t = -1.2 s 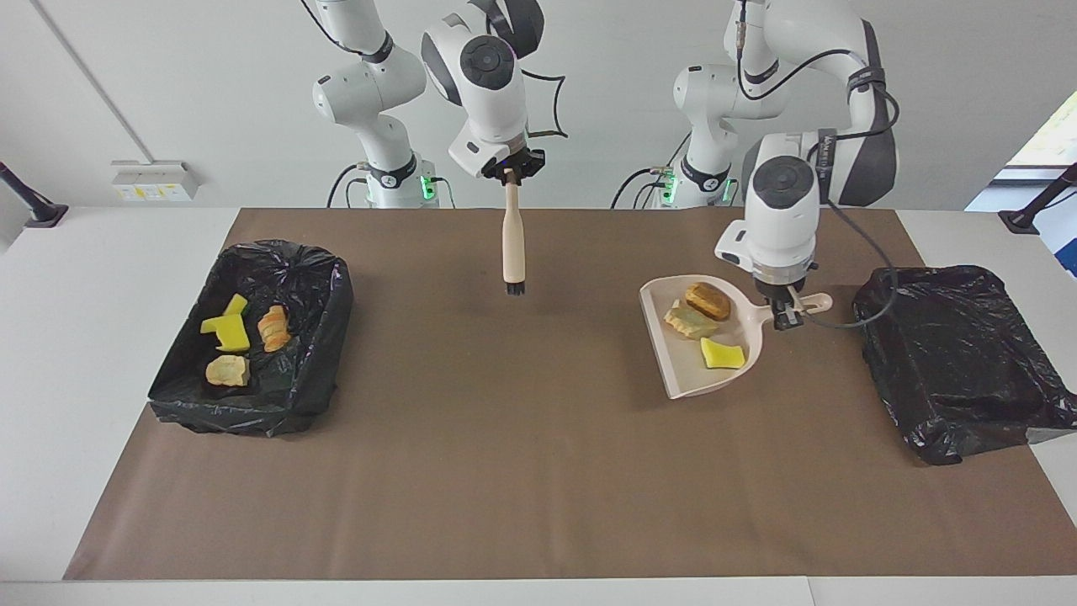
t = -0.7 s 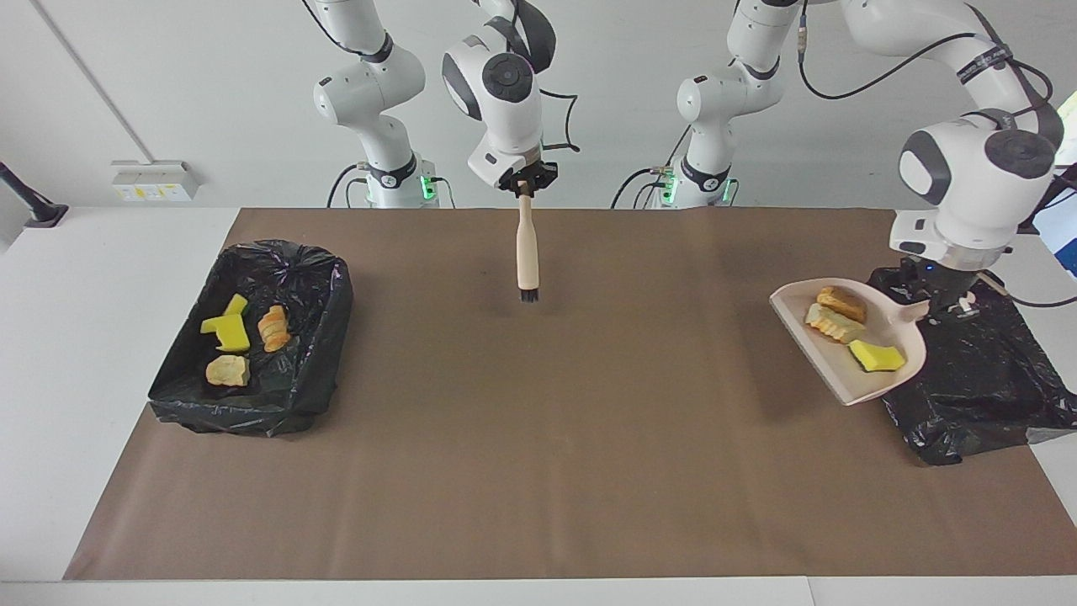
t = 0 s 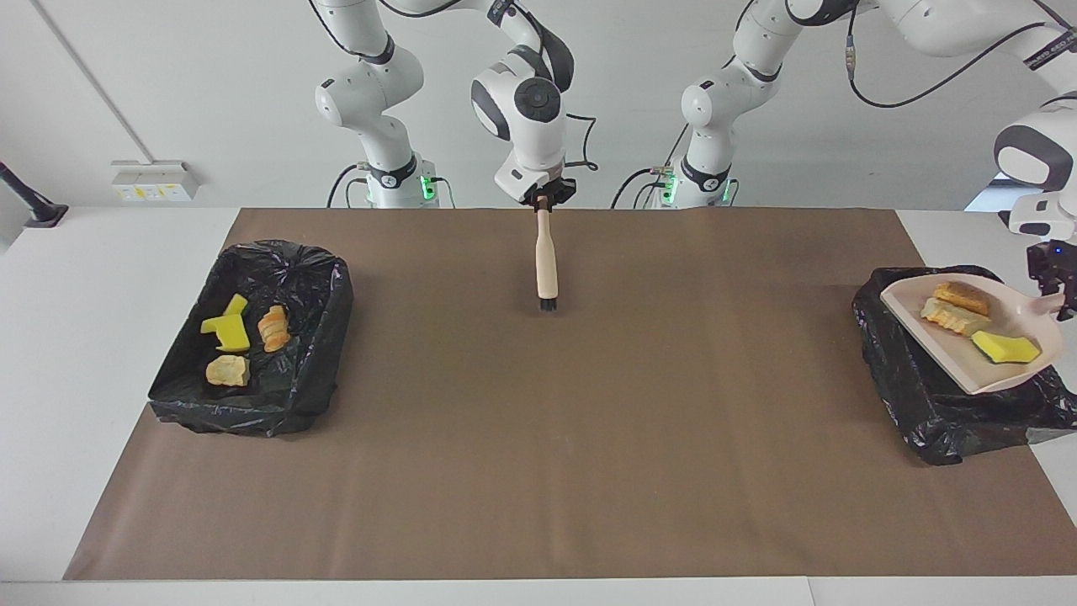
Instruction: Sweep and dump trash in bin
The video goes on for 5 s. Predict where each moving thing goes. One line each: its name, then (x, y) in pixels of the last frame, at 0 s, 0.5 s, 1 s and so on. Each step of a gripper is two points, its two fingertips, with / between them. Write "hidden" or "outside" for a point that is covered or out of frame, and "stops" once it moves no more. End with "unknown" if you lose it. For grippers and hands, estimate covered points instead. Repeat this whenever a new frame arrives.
pale pink dustpan: (974, 330) (1043, 311) (1052, 305) (1055, 298) (1028, 298) (884, 330) (811, 346) (717, 374) (609, 410) (561, 413) (543, 411)
brown bread roll: (961, 298) (1009, 278) (961, 282) (926, 285) (907, 286) hidden (907, 286) stops
pale croissant piece: (952, 316) (1009, 303) (958, 314) (935, 320) (922, 323) hidden (922, 323) stops
yellow sponge piece: (1005, 347) (1053, 335) (1029, 346) (1007, 370) (995, 384) stops
robot's left gripper: outside outside outside outside outside (954, 285)/(969, 298) (785, 304)/(802, 312) (660, 319)/(678, 321) (583, 349)/(600, 347) (546, 350)/(562, 350) (546, 347)/(562, 349)
robot's right gripper: (541, 215)/(552, 214) (543, 222)/(556, 222) (535, 217)/(575, 214) (509, 206)/(554, 201) (399, 205)/(450, 195) (319, 210)/(376, 207) (243, 203)/(303, 206) (243, 202)/(303, 205) (239, 201)/(298, 205) (228, 204)/(287, 208) (228, 207)/(286, 211)

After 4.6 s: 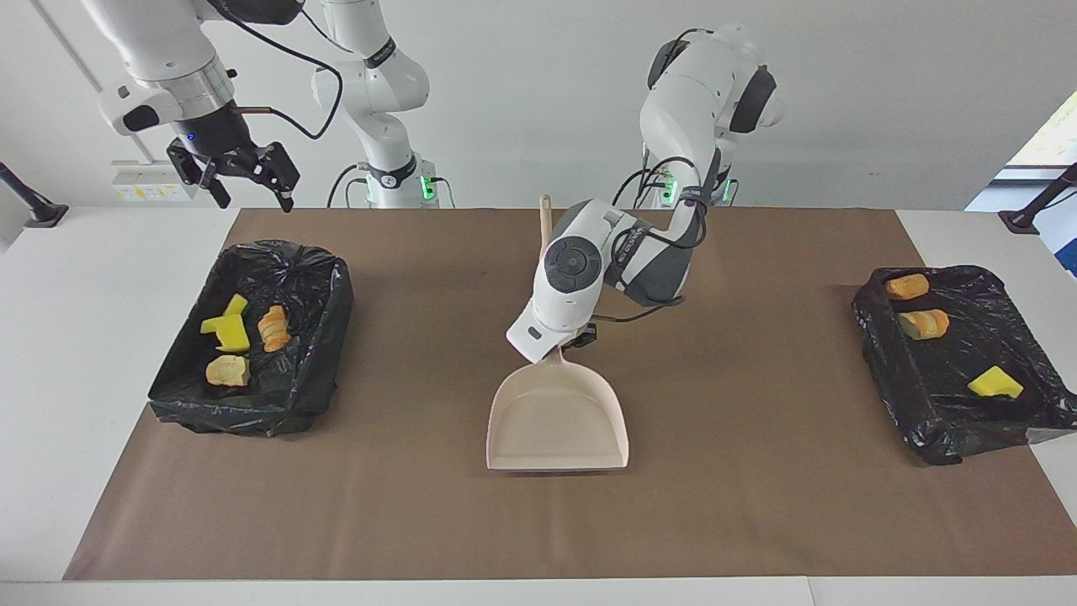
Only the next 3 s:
robot's left gripper: (545, 350)/(561, 350) (546, 346)/(562, 348) (556, 331)/(596, 335) (683, 273)/(739, 276) (798, 212)/(858, 218) (819, 202)/(880, 208) (826, 205)/(886, 210)

